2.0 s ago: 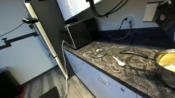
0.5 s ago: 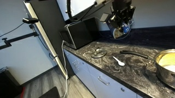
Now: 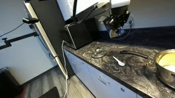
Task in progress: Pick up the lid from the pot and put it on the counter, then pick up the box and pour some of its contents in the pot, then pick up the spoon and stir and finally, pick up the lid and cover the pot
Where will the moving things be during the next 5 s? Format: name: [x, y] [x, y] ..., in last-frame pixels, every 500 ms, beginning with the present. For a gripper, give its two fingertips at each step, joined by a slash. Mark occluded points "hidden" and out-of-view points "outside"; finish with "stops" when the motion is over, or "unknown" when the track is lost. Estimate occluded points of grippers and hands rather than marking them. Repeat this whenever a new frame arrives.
blue pasta box: [114, 28] [111, 29] [113, 35] [115, 42] [115, 42] stops
gripper: [118, 33]/[121, 30] [114, 34]/[117, 31] [116, 42]/[118, 40] [118, 47]/[120, 45] [118, 47]/[121, 45] [118, 47]/[125, 42] [123, 47]/[131, 42] [120, 43]/[129, 39] [121, 45]/[131, 40] [118, 55]/[129, 51] [117, 57]/[128, 53]

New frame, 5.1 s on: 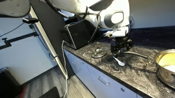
white plastic spoon: [119, 62] [119, 62] [119, 62] [119, 62] [120, 61] [122, 61] [124, 60] [129, 54] [129, 47] [132, 45] [138, 44]
gripper: [117, 57]/[127, 54] [113, 57]/[124, 54] [113, 59]/[124, 55] [113, 60]/[123, 57] [112, 61]/[122, 57] [116, 60]/[120, 58] [119, 58]/[120, 58] [124, 50]/[126, 49] [121, 43]/[122, 43] [125, 39]/[126, 38] [130, 39]/[132, 39]

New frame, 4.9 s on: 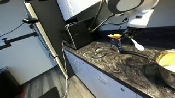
white plastic spoon: [137, 45] [140, 41] [160, 38] [168, 42] [173, 47] [174, 51] [174, 55] hidden hidden hidden hidden
gripper: [130, 39]/[132, 38] [135, 35]/[137, 34] [156, 27]/[159, 26] [173, 29]/outside outside outside outside outside outside outside outside

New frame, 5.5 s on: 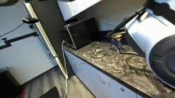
blue pasta box: [116, 44] [116, 44] [116, 44] [116, 44] [116, 44] [114, 44] [110, 44] [106, 44] stops
white plastic spoon: hidden hidden hidden hidden hidden hidden hidden hidden [118, 39] [114, 41] [111, 47]
gripper: outside outside [174, 55]/outside outside outside outside [174, 33]/outside [146, 28]/[149, 26] [127, 29]/[129, 28] [117, 34]/[118, 33] [116, 46]/[117, 45]

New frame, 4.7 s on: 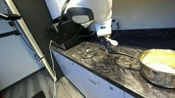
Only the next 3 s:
white plastic spoon: [112, 41] [111, 50] [111, 56] stops
gripper: [116, 37]/[117, 36] [117, 50]/[117, 49] [118, 57]/[119, 54] [117, 57]/[120, 50] [116, 52]/[120, 45] [114, 47]/[118, 40] [109, 44]/[113, 36]

